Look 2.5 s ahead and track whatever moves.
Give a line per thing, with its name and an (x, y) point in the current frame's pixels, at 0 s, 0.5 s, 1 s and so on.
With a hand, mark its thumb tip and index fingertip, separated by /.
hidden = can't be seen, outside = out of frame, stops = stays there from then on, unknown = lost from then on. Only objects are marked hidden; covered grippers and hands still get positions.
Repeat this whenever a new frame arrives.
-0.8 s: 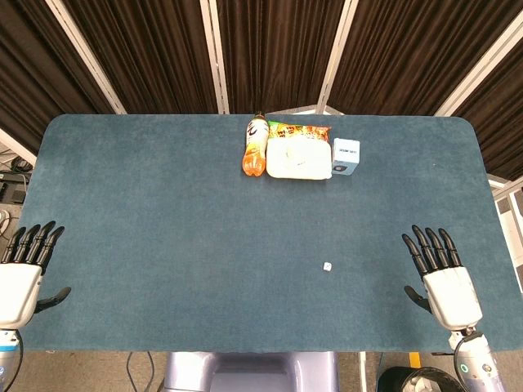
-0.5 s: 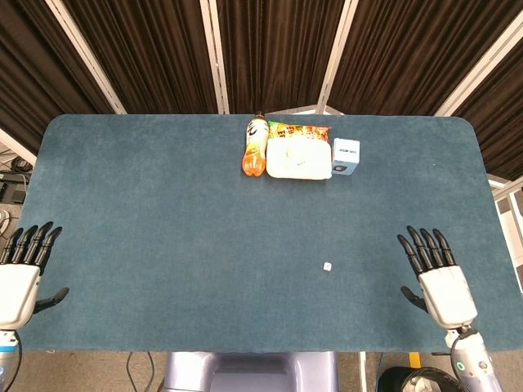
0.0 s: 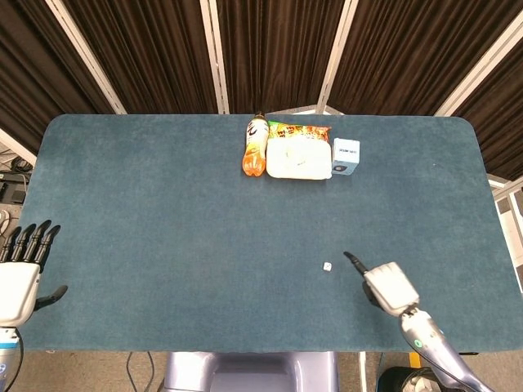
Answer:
right robot hand: (364, 284)/(345, 253) (348, 291)/(328, 262) (347, 292)/(328, 266) (346, 296)/(326, 270) (342, 304)/(320, 278) (361, 305)/(343, 264)

